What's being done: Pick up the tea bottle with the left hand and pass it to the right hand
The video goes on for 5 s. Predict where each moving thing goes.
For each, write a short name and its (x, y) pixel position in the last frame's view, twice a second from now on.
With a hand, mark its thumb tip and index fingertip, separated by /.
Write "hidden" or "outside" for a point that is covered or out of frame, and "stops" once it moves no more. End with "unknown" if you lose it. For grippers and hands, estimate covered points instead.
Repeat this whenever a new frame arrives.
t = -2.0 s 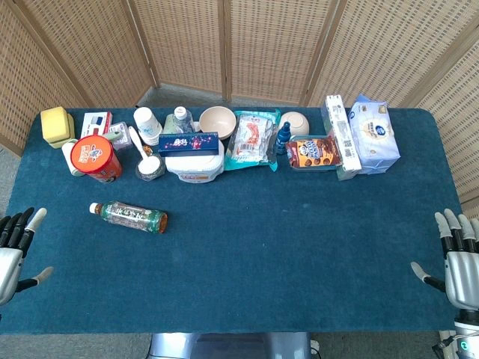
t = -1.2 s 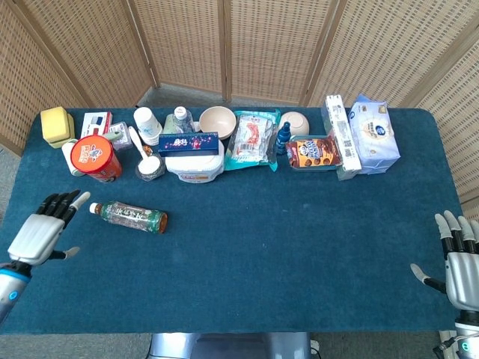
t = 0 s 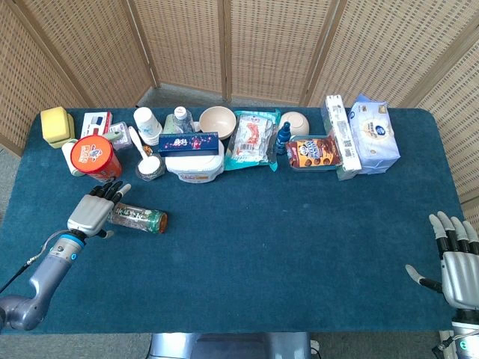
tea bottle with green label and white cap: (130, 217) (131, 219) (133, 222) (144, 219) (170, 212) (215, 214) (243, 216) (245, 215) (243, 213) (237, 211) (244, 220)
left robot hand: (112, 233)/(129, 185) (116, 232)/(127, 201) (118, 234)/(128, 204) (130, 228)/(139, 197) (153, 221)/(162, 187) (195, 224)/(207, 188) (224, 227)/(235, 190) (228, 226)/(237, 189) (228, 227)/(234, 190) (222, 226)/(227, 188) (229, 235)/(234, 197)
right robot hand: (407, 266)/(431, 215) (406, 266)/(430, 215) (405, 267)/(430, 216) (396, 270)/(417, 218) (361, 280)/(373, 226) (347, 269)/(350, 215) (322, 267)/(322, 212) (297, 263)/(296, 208) (287, 257)/(286, 202) (299, 254)/(299, 200) (296, 249)/(296, 194)

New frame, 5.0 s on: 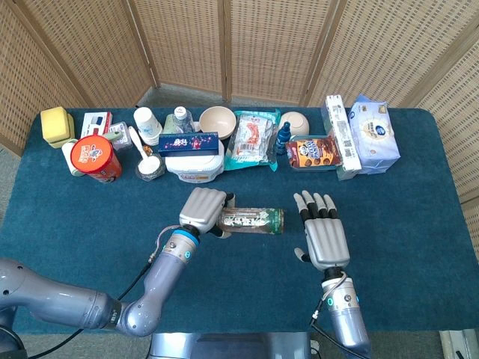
tea bottle with green label and white cap: (244, 220) (250, 222) (254, 223) (256, 224) (261, 227) (264, 233) (265, 235) (269, 233) (274, 231) (282, 228) (289, 226)
left robot hand: (229, 235)/(234, 197) (239, 238)/(242, 199) (245, 238)/(247, 200) (248, 239)/(249, 200) (257, 242)/(255, 203) (257, 246)/(259, 207) (256, 249)/(265, 194) (253, 251)/(265, 192) (250, 248)/(263, 188) (227, 236)/(241, 173) (175, 227)/(189, 165)
right robot hand: (296, 249)/(296, 194) (281, 254)/(276, 200) (282, 252)/(272, 200) (289, 249)/(277, 197) (285, 244)/(275, 198) (286, 248)/(282, 218) (288, 249)/(284, 218) (292, 247)/(288, 216) (298, 246)/(294, 214) (306, 245)/(303, 213) (311, 244)/(310, 211)

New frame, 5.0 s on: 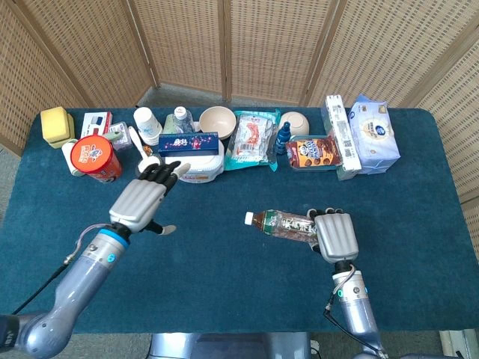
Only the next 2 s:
tea bottle with green label and white cap: (289, 226) (293, 221) (282, 223) (263, 226) (256, 224)
left robot hand: (175, 227)/(189, 165) (112, 249)/(123, 186) (55, 272)/(47, 208) (43, 274)/(30, 210) (43, 276)/(31, 212)
right robot hand: (311, 244)/(310, 211) (313, 239)/(314, 208) (298, 241)/(303, 209) (265, 243)/(275, 214) (251, 242)/(265, 215)

